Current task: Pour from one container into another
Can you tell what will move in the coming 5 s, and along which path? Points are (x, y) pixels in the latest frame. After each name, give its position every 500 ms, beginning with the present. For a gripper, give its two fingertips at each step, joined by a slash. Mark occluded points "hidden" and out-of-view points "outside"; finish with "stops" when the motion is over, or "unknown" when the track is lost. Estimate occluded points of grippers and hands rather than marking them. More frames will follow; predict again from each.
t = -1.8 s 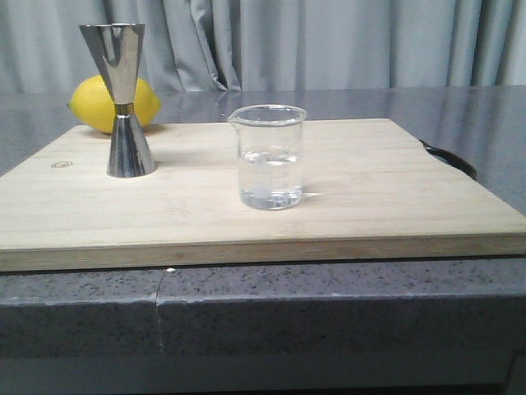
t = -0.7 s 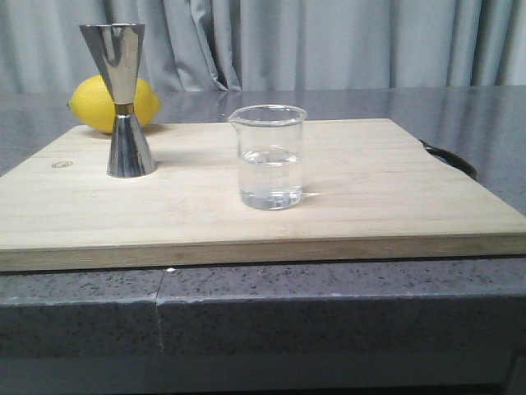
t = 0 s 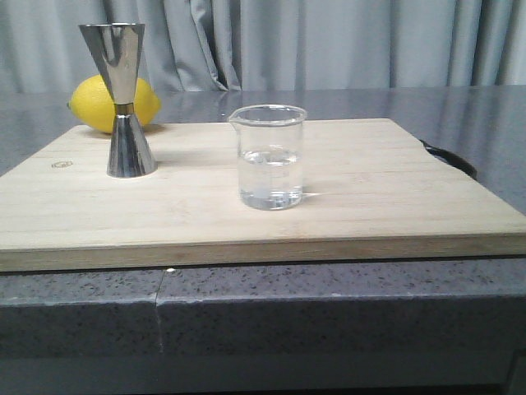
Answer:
steel double-cone jigger: (122, 100) (122, 100) (122, 100) (122, 100) (122, 100) (122, 100) (122, 100) (122, 100) (125, 100) (128, 92) (131, 70)
robot's left gripper: outside outside outside outside outside/(41, 37) (53, 80)/(112, 83) (99, 93)/(150, 93) (127, 114)/(173, 114) (144, 113)/(167, 113) (151, 104)/(163, 105) (153, 73)/(164, 73)
robot's right gripper: outside outside outside outside outside outside outside outside outside (515, 60)/outside (476, 96)/outside

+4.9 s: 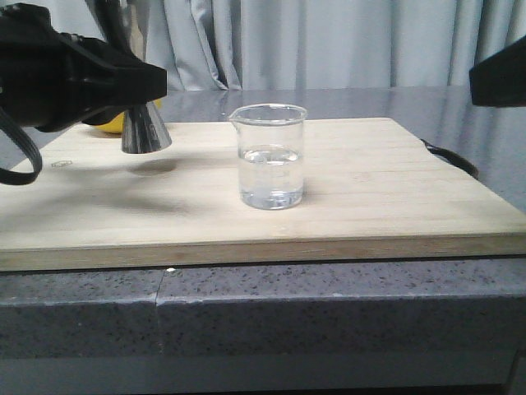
steel double-cone jigger: (132, 73) (126, 55) (119, 36) (114, 21) (114, 21) (114, 21) (114, 21) (114, 21) (114, 21) (114, 21) (120, 34)
small clear glass beaker: (270, 156) (270, 156) (270, 156) (270, 156) (270, 156) (270, 156) (270, 156) (269, 156) (269, 156) (269, 156) (263, 94)
robot's left gripper: (155, 84)/(166, 83) (133, 22)/(144, 20) (130, 22)/(142, 20) (130, 22)/(142, 20) (130, 22)/(142, 20) (130, 22)/(142, 20) (130, 22)/(142, 20) (130, 22)/(142, 20) (130, 22)/(142, 20) (131, 22)/(143, 20) (136, 40)/(147, 39)
robot's right gripper: (482, 83)/outside (407, 140)/(461, 123) (315, 167)/(367, 147) (279, 156)/(331, 136) (259, 178)/(315, 157) (226, 160)/(282, 142) (212, 157)/(267, 139) (212, 157)/(267, 139) (219, 154)/(258, 141) (218, 153)/(257, 141) (214, 77)/(255, 71)

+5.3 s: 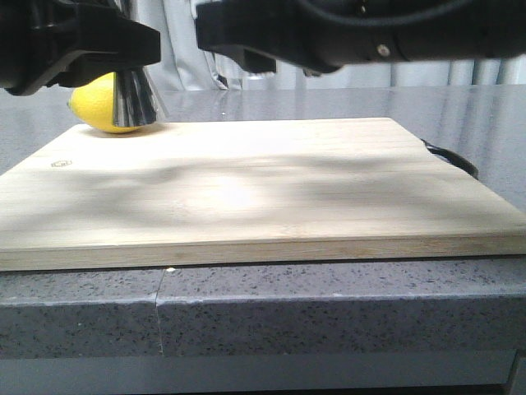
steel double-cone jigger: (126, 44) (126, 66) (127, 77) (129, 80) (130, 81) (132, 82) (133, 83) stops
robot's left gripper: (149, 48)/(160, 46) (152, 77)/(163, 76) (152, 90)/(163, 90) (156, 93)/(166, 93) (158, 95)/(168, 95) (160, 97)/(171, 98) stops
robot's right gripper: (197, 26)/(238, 20) outside outside outside outside outside outside outside outside outside outside

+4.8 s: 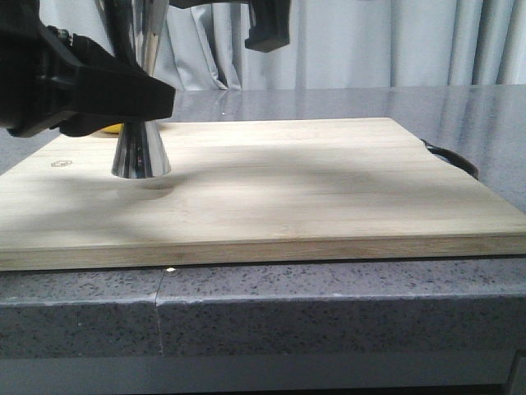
robot's left gripper: (162, 100)/(173, 101) (162, 100)/(173, 101) (162, 100)/(173, 101) (162, 100)/(173, 101) (162, 100)/(173, 101) (162, 100)/(173, 101) (162, 100)/(173, 101) (162, 100)/(173, 101) (163, 99)/(173, 100) (166, 91)/(176, 91) (166, 90)/(176, 91)
robot's right gripper: outside outside outside outside outside outside outside outside (300, 58)/(334, 49) (293, 87)/(326, 81) (286, 118)/(319, 112)

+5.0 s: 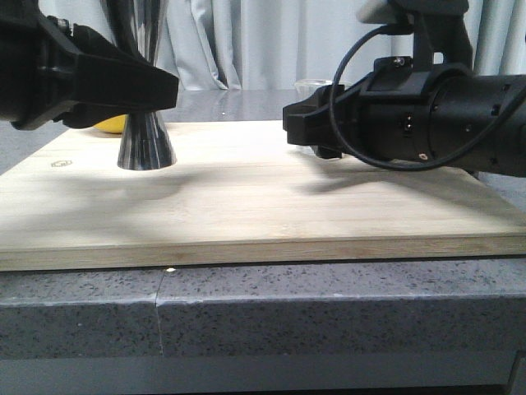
steel double-cone jigger: (140, 77) (140, 77) (140, 77) (140, 77) (141, 73) (137, 39) (139, 31) (147, 55) (156, 78) (160, 90) (160, 83)
robot's left gripper: (166, 90)/(176, 91) (166, 90)/(176, 91) (166, 90)/(176, 91) (166, 90)/(176, 91) (167, 86)/(178, 87) (173, 57)/(184, 56) (138, 23)/(148, 22) (171, 77)/(181, 77) (183, 102)/(192, 102) (184, 99)/(194, 99) (185, 91)/(194, 91)
robot's right gripper: (286, 119)/(318, 113) (285, 120)/(317, 114) (285, 123)/(317, 114) (282, 124)/(321, 112) (276, 111)/(330, 96) outside outside outside stops

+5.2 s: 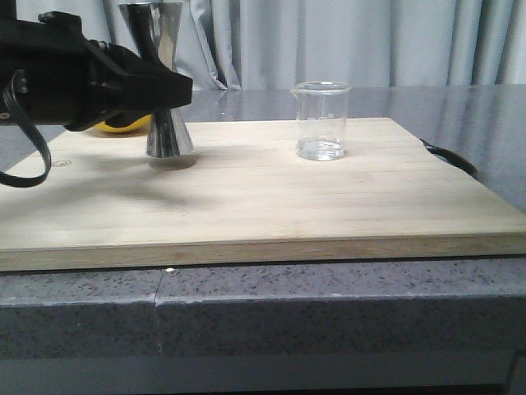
steel double-cone jigger: (160, 80) (159, 81) (162, 90) (166, 94) stops
robot's left gripper: (184, 91)/(193, 91) (182, 89)/(192, 89) (187, 105)/(197, 106) (190, 104)/(199, 105) (189, 105)/(199, 106) (190, 104)/(199, 106) (189, 105)/(199, 106) (188, 105)/(199, 107) (181, 107)/(206, 111) (172, 121)/(206, 126) (164, 99)/(199, 99)

